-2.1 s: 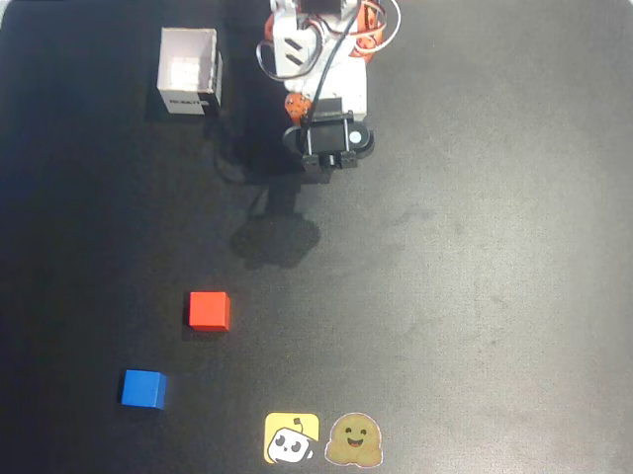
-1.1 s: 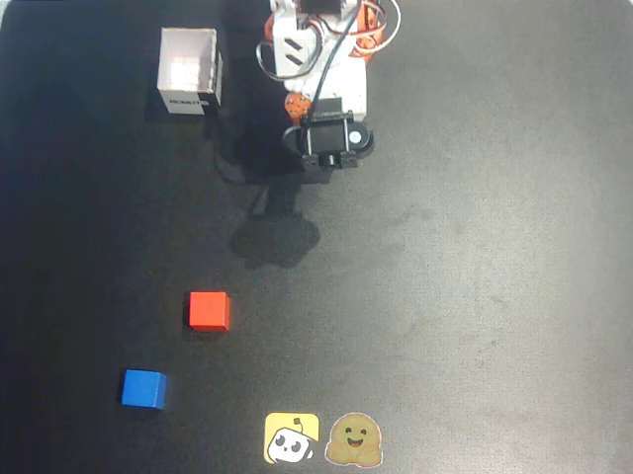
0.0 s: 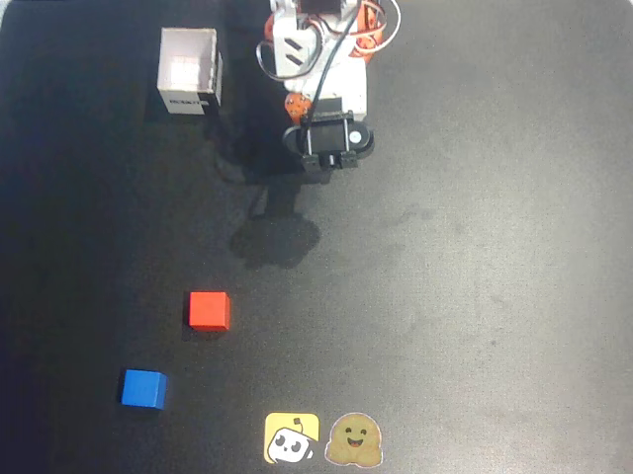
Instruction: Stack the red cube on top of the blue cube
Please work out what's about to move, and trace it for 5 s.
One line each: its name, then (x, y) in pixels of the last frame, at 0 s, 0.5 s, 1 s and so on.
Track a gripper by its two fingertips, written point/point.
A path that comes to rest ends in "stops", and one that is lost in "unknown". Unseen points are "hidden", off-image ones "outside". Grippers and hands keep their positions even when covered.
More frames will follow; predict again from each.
gripper: (328, 167)/(328, 167) (328, 167)/(328, 167) (326, 171)/(326, 170) (300, 176)/(300, 175) (243, 230)/(243, 230) (198, 282)/(198, 282) (187, 309)/(188, 308) (197, 325)/(201, 317) (225, 335)/(241, 305) (230, 337)/(245, 308) (234, 335)/(249, 306)

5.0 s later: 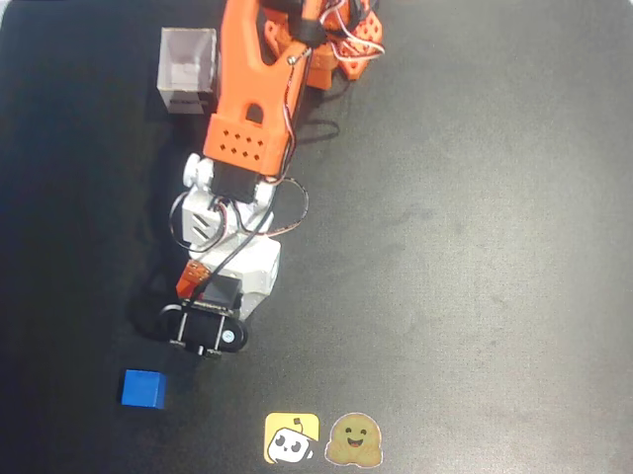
red cube: hidden (210, 311) (207, 310) (181, 291) (150, 295) (125, 320) (130, 352) (132, 366) (136, 374) stops
gripper: (234, 335)/(249, 306) (227, 332)/(239, 308) (220, 331)/(229, 315) (197, 310)/(208, 293) (144, 303)/(157, 285) (132, 346)/(145, 329) (131, 387)/(144, 370) (135, 400)/(147, 384) (148, 406)/(160, 389) stops

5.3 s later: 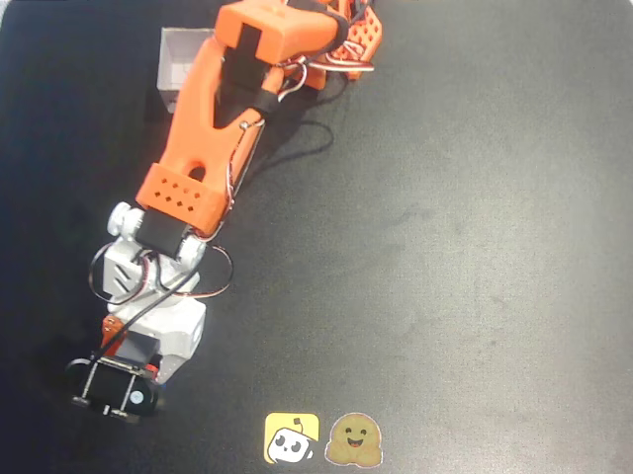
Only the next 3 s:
gripper: (146, 406)/(163, 382) (142, 415)/(161, 380) (180, 325)/(180, 324) (286, 229)/(286, 229) (301, 205)/(301, 205) (308, 170)/(308, 169) (309, 168)/(309, 168)

